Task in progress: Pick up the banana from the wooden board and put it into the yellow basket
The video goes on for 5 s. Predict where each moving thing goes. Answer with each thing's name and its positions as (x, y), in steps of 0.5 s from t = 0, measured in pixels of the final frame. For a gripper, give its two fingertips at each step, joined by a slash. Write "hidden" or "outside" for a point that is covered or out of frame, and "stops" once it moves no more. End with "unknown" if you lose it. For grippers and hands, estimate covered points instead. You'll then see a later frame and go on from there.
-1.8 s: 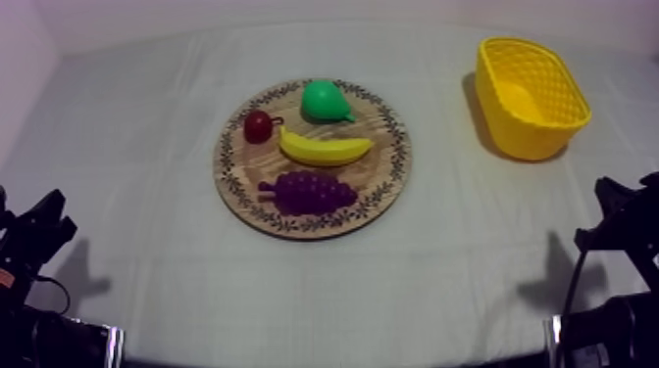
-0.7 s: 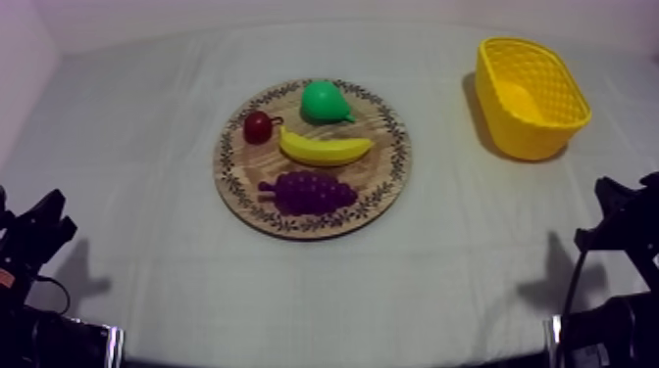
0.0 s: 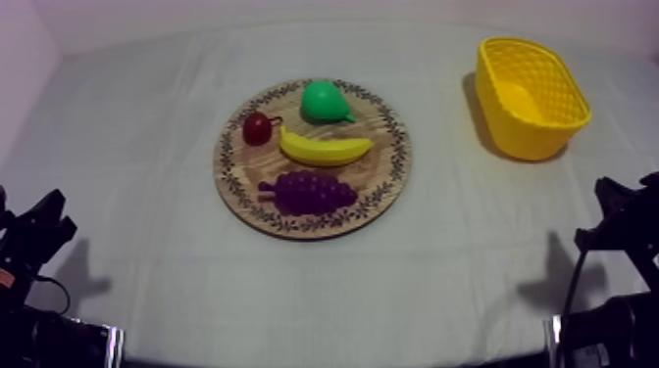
robot's right gripper: (596, 179)/(597, 179) (596, 179)/(597, 179) (594, 181)/(594, 181) (616, 128)/(617, 128) (621, 37)/(622, 37) outside outside outside (405, 5)/(405, 4) outside (334, 7)/outside

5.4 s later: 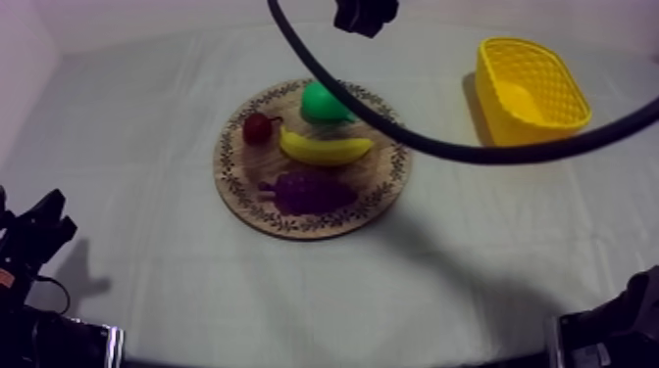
yellow toy banana: (325, 150) (325, 150) (325, 150) (337, 130) (356, 95) (374, 61) (461, 40) (564, 37) (555, 67) (540, 91) (527, 105)
robot's right gripper: (324, 33)/outside (311, 83)/(333, 42) (301, 145)/(320, 107) (298, 168)/(315, 134) (298, 165)/(306, 149) (316, 112)/(326, 95) (439, 19)/(456, 9) (534, 32)/(552, 31) (519, 66)/(536, 65) (507, 84)/(533, 83) (536, 57)/(547, 57)

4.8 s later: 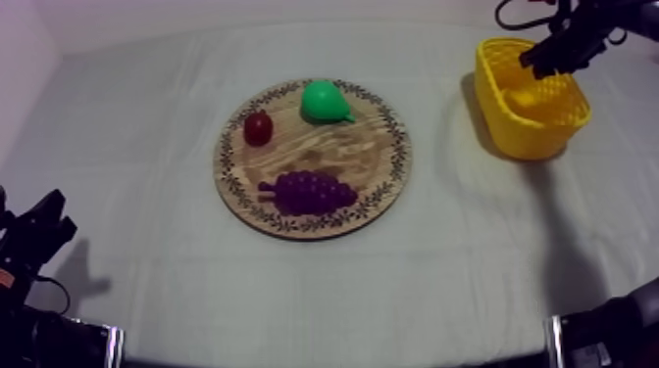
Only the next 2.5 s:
robot's right gripper: (512, 75)/(540, 73) (574, 40)/(576, 40) (615, 101)/(616, 101) (606, 173)/(607, 173) (602, 178)/(603, 178) (601, 179)/(602, 179)

